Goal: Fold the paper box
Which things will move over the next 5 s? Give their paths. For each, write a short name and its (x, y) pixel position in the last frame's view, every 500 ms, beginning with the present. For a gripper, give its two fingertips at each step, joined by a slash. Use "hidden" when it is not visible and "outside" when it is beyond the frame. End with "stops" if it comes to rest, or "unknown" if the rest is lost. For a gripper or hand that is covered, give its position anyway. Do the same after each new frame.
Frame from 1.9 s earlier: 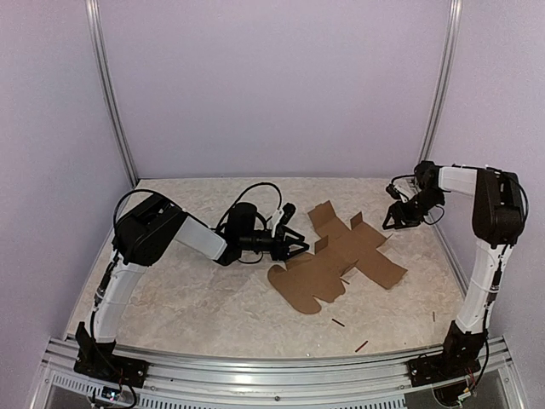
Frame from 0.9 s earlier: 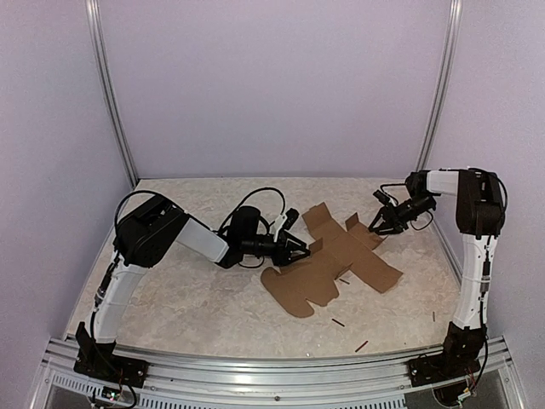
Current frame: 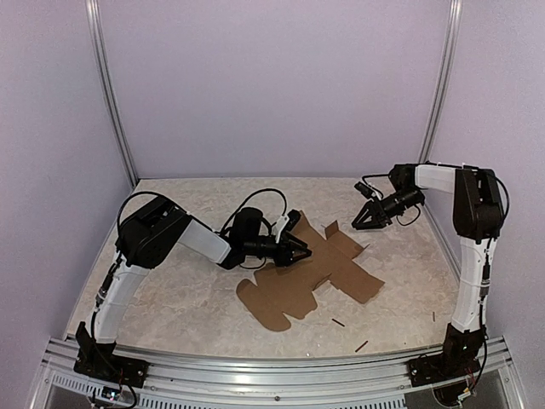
brown cardboard box: (310, 271) (310, 271) (310, 271) (307, 270) (307, 268) (307, 268) (309, 261) (314, 249) (315, 247) (315, 258) (316, 265)
thin cardboard scrap: hidden hidden hidden (326, 292) (326, 292) (326, 292) (329, 293) (335, 294) (342, 296) (347, 300) (349, 302)
robot's left gripper: (306, 247)/(310, 254) (301, 236)/(311, 245) (291, 249)/(298, 254) (290, 257)/(291, 257) (294, 250)/(294, 251) (292, 251)/(292, 251) (282, 247)/(291, 253) (238, 226)/(252, 232) (229, 222)/(242, 222) (254, 223)/(263, 226) (279, 235)/(285, 243)
robot's right gripper: (354, 226)/(357, 228) (356, 225)/(361, 227) (359, 225)/(364, 226) (357, 233)/(363, 233) (352, 240)/(356, 240) (352, 241)/(354, 241) (352, 230)/(352, 230) (343, 194)/(343, 193) (328, 209)/(328, 208) (326, 214)/(326, 214) (331, 224)/(331, 224)

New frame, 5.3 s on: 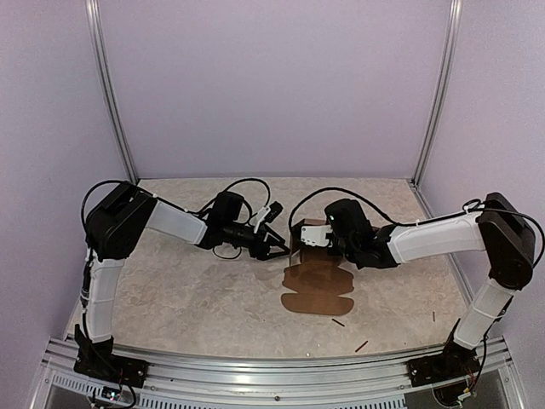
robot's left gripper: (284, 243)/(289, 252) (295, 240)/(300, 251) (300, 241)/(305, 252) (302, 239)/(309, 249) (304, 236)/(311, 246) (302, 232)/(308, 238) (303, 233)/(307, 238) (304, 236)/(308, 241) (308, 235)/(313, 241) (312, 235)/(316, 240) (311, 232)/(317, 236)
robot's right gripper: (331, 225)/(331, 224) (329, 227)/(329, 226) (331, 228)/(331, 227) (331, 230)/(331, 228) (330, 233)/(331, 230) (326, 242)/(329, 228) (330, 221)/(337, 205) (318, 220)/(326, 212) (318, 229)/(324, 226) stops

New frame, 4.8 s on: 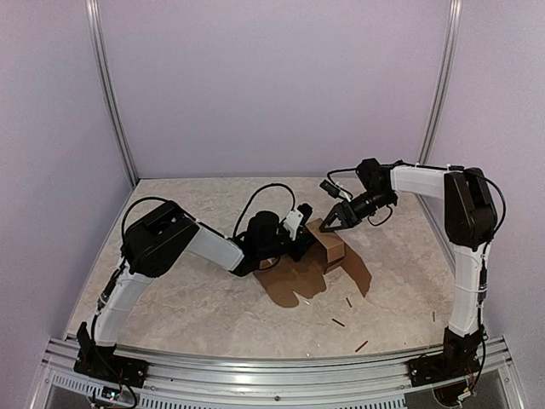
brown cardboard box: (313, 264) (313, 264) (313, 263) (312, 264) (303, 264) (300, 269) (303, 271) stops
robot's left gripper: (312, 233)/(317, 237) (312, 234)/(317, 238) (313, 231)/(317, 234) (304, 232)/(310, 235) (309, 233)/(317, 238) (308, 236)/(312, 239) (293, 240)/(303, 246) (303, 233)/(313, 240) (307, 238)/(313, 243) (307, 239)/(311, 242) (306, 237)/(307, 238)
robot's right gripper: (320, 231)/(326, 230) (320, 234)/(325, 236) (322, 232)/(327, 234) (322, 233)/(325, 238) (322, 237)/(324, 244) (322, 236)/(325, 242) (324, 232)/(329, 234) (320, 233)/(325, 233) (316, 239)/(321, 238) stops

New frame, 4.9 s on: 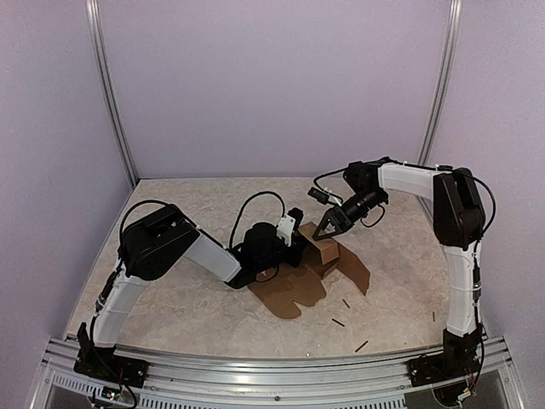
brown cardboard box: (307, 271) (301, 272) (297, 275) (296, 273) (294, 271) (295, 272) (297, 272) (305, 270) (298, 269) (291, 269) (292, 271)
robot's left gripper: (307, 238)/(308, 239) (298, 238)/(305, 241) (292, 238)/(304, 245) (293, 238)/(302, 244) (300, 232)/(309, 238) (301, 236)/(306, 241) (304, 237)/(308, 240) (307, 236)/(308, 237) (298, 236)/(308, 242) (293, 245)/(299, 249) (298, 239)/(304, 244)
robot's right gripper: (314, 240)/(319, 239) (310, 245)/(314, 245) (311, 248)/(315, 248) (314, 247)/(317, 248) (312, 248)/(316, 250) (312, 247)/(316, 248) (313, 246)/(317, 247) (315, 244)/(319, 244) (314, 244)/(317, 244) (311, 247)/(314, 248) (310, 248)/(314, 249)

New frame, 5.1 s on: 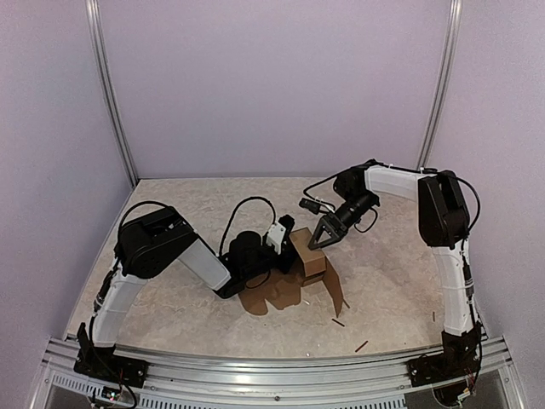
brown cardboard box: (293, 272) (294, 269) (303, 271) (305, 276) (302, 280) (302, 280) (300, 280) (293, 283) (286, 285) (286, 285) (292, 285)
robot's left gripper: (299, 240)/(304, 244) (303, 240)/(307, 243) (304, 239)/(305, 240) (298, 246)/(302, 249) (275, 241)/(294, 260) (272, 195)/(292, 211) (282, 225)/(298, 234) (280, 244)/(294, 250) (264, 251)/(279, 260) (246, 276)/(260, 285) (250, 300)/(264, 309)
robot's right gripper: (310, 248)/(314, 249) (312, 248)/(315, 249) (312, 245)/(315, 246) (313, 240)/(315, 242) (349, 215)/(353, 206) (373, 264)/(382, 246) (371, 287)/(377, 267) (341, 284)/(344, 265) (329, 280)/(332, 261) (348, 294)/(350, 272) (350, 291)/(351, 267)

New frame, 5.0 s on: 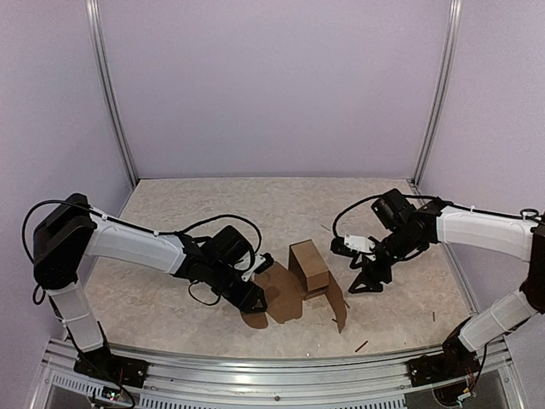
brown cardboard box: (293, 285) (309, 296) (309, 296) (309, 296) (308, 294) (299, 286) (280, 268) (277, 281) (276, 283) stops
robot's left gripper: (252, 300)/(266, 309) (279, 300)/(298, 308) (279, 258)/(292, 279) (298, 259)/(306, 276) (308, 263)/(312, 269) (289, 260)/(291, 262) (253, 250)/(257, 250) (250, 259)/(275, 272) (249, 215)/(269, 223) (256, 250)/(273, 253) (256, 257)/(270, 259)
robot's right gripper: (350, 291)/(352, 267) (365, 280)/(370, 256) (371, 267)/(377, 241) (371, 269)/(376, 243) (371, 269)/(376, 244) (369, 271)/(375, 247) (354, 266)/(362, 246) (347, 263)/(354, 245) (348, 257)/(354, 238) (332, 273)/(335, 253) (322, 288)/(323, 266)

